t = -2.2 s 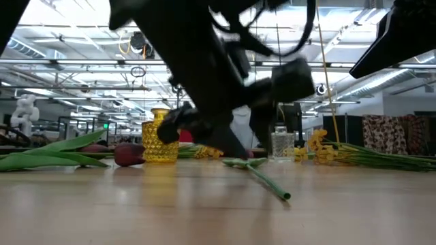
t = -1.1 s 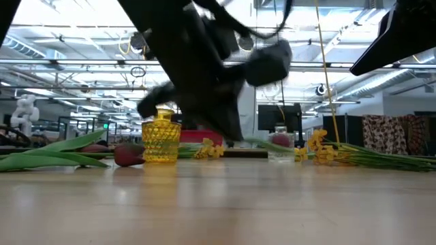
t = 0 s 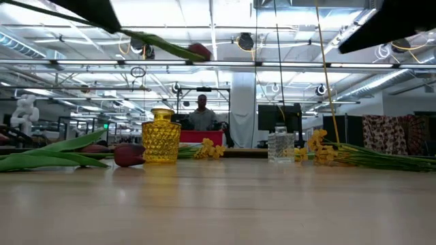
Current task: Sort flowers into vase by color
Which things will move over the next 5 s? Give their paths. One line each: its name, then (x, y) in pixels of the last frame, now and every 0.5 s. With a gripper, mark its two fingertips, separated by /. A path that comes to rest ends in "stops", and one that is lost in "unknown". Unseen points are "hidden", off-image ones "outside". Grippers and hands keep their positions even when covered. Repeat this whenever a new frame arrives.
red tulip with green stem: (119, 32) (92, 56) (97, 33) (84, 73) (70, 113) (60, 145) stops
robot's left gripper: (115, 30)/(115, 30) (77, 50)/(77, 50) (85, 27)/(85, 27) (75, 46)/(75, 46) (16, 113)/(18, 113) outside (118, 52)/(129, 55) (153, 95)/(161, 98) (142, 136)/(149, 139) (142, 146)/(147, 150) (137, 161)/(139, 164)
robot's right gripper: (336, 52)/(339, 51) (238, 61)/(237, 58) (201, 99)/(201, 96) (186, 128)/(188, 129) (207, 121)/(207, 123) (245, 62)/(241, 70) (311, 57)/(299, 75) (326, 71)/(314, 86) (338, 64)/(321, 79) (312, 49)/(303, 64) (307, 37)/(299, 54)

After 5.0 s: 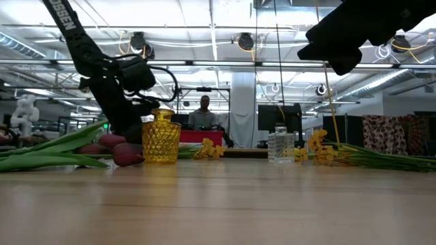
yellow flower bunch: (185, 150) (187, 139) (195, 86) (193, 16) hidden hidden hidden hidden hidden (298, 12) (308, 8)
robot's left gripper: (137, 161)/(139, 164) (149, 155)/(150, 155) (168, 107)/(169, 107) (193, 9)/(193, 9) outside outside outside outside outside outside outside
robot's right gripper: (307, 37)/(299, 54) (310, 36)/(301, 54) (304, 41)/(299, 55) (268, 51)/(272, 60) (236, 3)/(238, 23) outside/(238, 4) outside outside outside outside (324, 31)/(324, 31)

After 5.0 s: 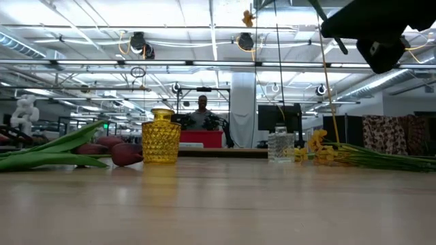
yellow flower bunch: (308, 8) (317, 54) (342, 97) (354, 121) (364, 150) (367, 150) stops
robot's left gripper: outside outside outside outside outside (86, 75)/(89, 57) (11, 109)/(20, 110) outside (3, 122)/(10, 127) (3, 134)/(12, 139) outside
robot's right gripper: (324, 31)/(324, 31) (365, 101)/(365, 101) (407, 135)/(407, 135) (421, 159)/(424, 159) (426, 161)/outside (413, 108)/(427, 104) (383, 62)/(387, 73) (368, 20)/(366, 40) (367, 18)/(365, 39) (367, 15)/(365, 37) (370, 14)/(367, 37)

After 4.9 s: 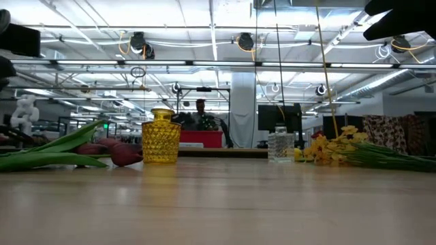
red tulip with green stem: (60, 145) (60, 145) (60, 145) (60, 145) (60, 145) (64, 142) (71, 134) (76, 129) (76, 140) stops
red tulip with broad leaves: (71, 154) (71, 154) (71, 154) (71, 154) (71, 154) (75, 153) (79, 147) (84, 143) (86, 154) stops
robot's right gripper: (368, 15)/(366, 37) (370, 6)/(366, 31) (370, 5)/(365, 30) (370, 5)/(365, 30) (369, 4)/(365, 29) (369, 4)/(365, 29) (369, 3)/(365, 28) (369, 6)/(365, 31) (366, 22)/(362, 44) stops

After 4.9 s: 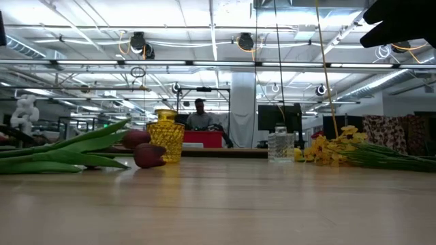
robot's left gripper: outside outside outside/(7, 156) outside/(5, 155) (1, 156)/(1, 157) outside outside outside outside outside outside
robot's right gripper: (366, 23)/(362, 44) (366, 23)/(362, 44) (366, 22)/(362, 44) (366, 22)/(362, 44) (366, 23)/(362, 44) (366, 22)/(362, 44) (366, 22)/(362, 44) outside/(350, 24) outside/(307, 5) outside outside

